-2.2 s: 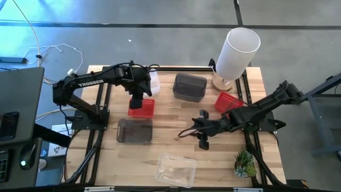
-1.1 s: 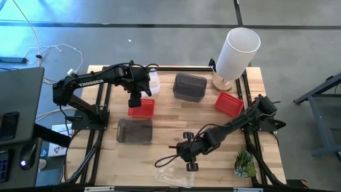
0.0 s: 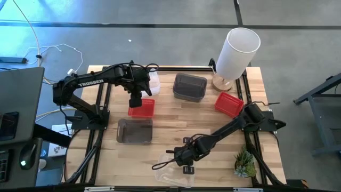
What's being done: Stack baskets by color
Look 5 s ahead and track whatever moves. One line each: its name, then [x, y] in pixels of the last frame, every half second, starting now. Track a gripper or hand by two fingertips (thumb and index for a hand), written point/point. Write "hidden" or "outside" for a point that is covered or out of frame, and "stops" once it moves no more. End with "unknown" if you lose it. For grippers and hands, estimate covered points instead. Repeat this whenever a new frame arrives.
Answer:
clear plastic basket: [176, 170] [176, 163] [175, 153] [175, 138] [171, 120] [167, 100] [168, 82] [170, 76] [170, 75] [167, 78] [164, 80]
robot's left gripper: [140, 92]/[140, 96] [139, 93]/[139, 97] [139, 94]/[139, 97] [138, 93]/[138, 96] [133, 86]/[134, 90] [133, 76]/[135, 80] [136, 69]/[138, 72] [143, 64]/[146, 67] [151, 65]/[153, 68] stops
robot's right gripper: [183, 161]/[183, 157] [182, 152]/[182, 152] [180, 140]/[180, 140] [181, 124]/[181, 124] [178, 109]/[178, 109] [172, 87]/[172, 87] [178, 71]/[178, 71] [181, 65]/[181, 65] [184, 64]/[184, 64] [179, 70]/[179, 70] [176, 72]/[176, 72]

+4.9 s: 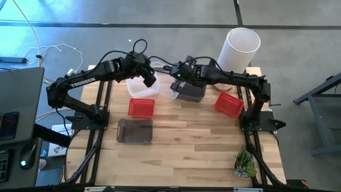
clear plastic basket: [165, 81] [163, 80] [162, 79] [160, 79] [156, 76] [154, 74] [151, 72] [149, 71] [143, 75] [142, 78] [142, 79]
robot's left gripper: [149, 65]/[151, 68] [147, 64]/[149, 66] [148, 65]/[148, 65] [147, 66]/[147, 66] [139, 64]/[139, 64] [135, 64]/[135, 64] [133, 65]/[133, 65] [131, 71]/[131, 71] [128, 75]/[128, 75] [122, 77]/[122, 77] [125, 78]/[125, 78]
robot's right gripper: [176, 72]/[176, 72] [174, 71]/[174, 71] [174, 72]/[174, 72] [172, 71]/[174, 68] [176, 65]/[179, 60] [185, 54]/[188, 50] [193, 49]/[197, 45] [198, 53]/[201, 49] [202, 59]/[205, 55] stops

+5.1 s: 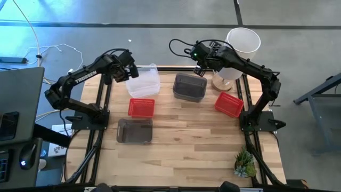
red basket: [141, 108] [141, 108] [141, 108] [141, 108] [141, 108] [141, 108] [141, 108] [141, 108] [142, 108] [143, 107] [148, 106]
black computer mouse: [28, 156] [27, 156] [24, 159] [23, 160] stops
hand on the left: outside outside [1, 175]/[12, 162] [2, 169]/[14, 153] [3, 169]/[16, 150] [4, 167]/[16, 151] [4, 169]/[15, 161] [1, 183]/[12, 177] outside outside outside
robot's left gripper: [125, 79]/[125, 79] [124, 80]/[125, 79] [122, 78]/[125, 78] [124, 75]/[127, 77] [128, 83]/[131, 84] [130, 87]/[133, 89] stops
robot's right gripper: [202, 59]/[205, 55] [202, 59]/[205, 55] [191, 76]/[193, 72] [184, 88]/[184, 83] [177, 101]/[175, 96] [168, 108]/[165, 104] [159, 110]/[156, 106] [156, 112]/[152, 109] [154, 112]/[150, 109] [155, 113]/[152, 110] [157, 111]/[157, 111]

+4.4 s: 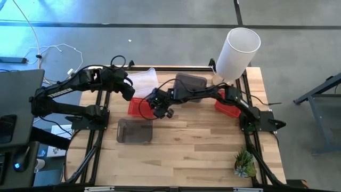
red basket: [142, 108] [147, 106] [153, 105] [161, 103] [169, 108] [180, 103] [199, 99] [213, 98] [222, 97] [226, 96] [229, 97]
robot's right gripper: [155, 113]/[151, 110] [156, 111]/[156, 111] [162, 112]/[162, 112] [171, 113]/[171, 113] [181, 116]/[181, 116] [189, 114]/[189, 114] [205, 111]/[205, 111] [219, 111]/[219, 111] [231, 109]/[231, 109] [234, 107]/[234, 107] [241, 108]/[241, 108]

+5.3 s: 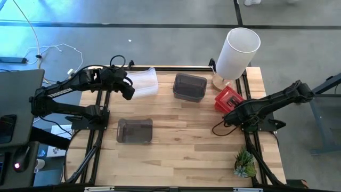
red basket: [230, 100] [229, 102] [225, 107] [222, 109] [221, 110] stops
red basket: [229, 105] [229, 105] [225, 108] [222, 110] [221, 110] stops
robot's left gripper: [129, 84]/[131, 86] [129, 84]/[131, 86] [129, 84]/[131, 86] [129, 84]/[131, 86] [129, 85]/[131, 86] [129, 85]/[131, 86] [130, 87]/[132, 89] [132, 94]/[133, 97] [135, 110]/[135, 114] [136, 120]/[136, 123] [138, 120]/[138, 123]
robot's right gripper: [240, 109]/[240, 109] [240, 110]/[240, 110] [236, 116]/[236, 116] [231, 121]/[231, 121] [229, 121]/[229, 121] [229, 120]/[228, 118] [223, 114]/[223, 112] [213, 106]/[213, 104] [206, 97]/[206, 94] stops

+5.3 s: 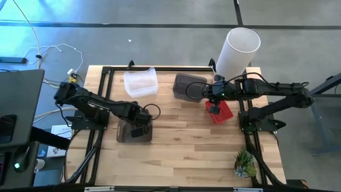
dark gray basket: [135, 131] [135, 131] [138, 134] [148, 129] [163, 111] [175, 89] [182, 82] [184, 81] [185, 81] [182, 84] [176, 86]
dark gray basket: [190, 87] [190, 87] [190, 87] [190, 87] [190, 87] [190, 87] [190, 87] [190, 87] [189, 88] [184, 89] [175, 92]
hand on the right: outside outside outside outside outside outside [152, 190]/[157, 188] [155, 185]/[161, 181] [158, 180]/[163, 175] [155, 181]/[160, 176] [155, 181]/[159, 176]
robot's left gripper: [139, 119]/[139, 122] [139, 119]/[139, 122] [143, 125]/[143, 125] [151, 121]/[151, 121] [166, 99]/[166, 99] [178, 73]/[178, 73] [185, 64]/[185, 64] [186, 63]/[186, 63] [189, 68]/[189, 68] [185, 72]/[185, 72] [183, 76]/[183, 76]
robot's right gripper: [204, 96]/[205, 94] [204, 96]/[205, 94] [204, 96]/[205, 94] [206, 90]/[207, 88] [212, 77]/[214, 75] [215, 72]/[217, 70] [218, 69]/[220, 67] [222, 64]/[224, 63] [221, 65]/[223, 64] [216, 69]/[218, 67] [215, 69]/[217, 68]

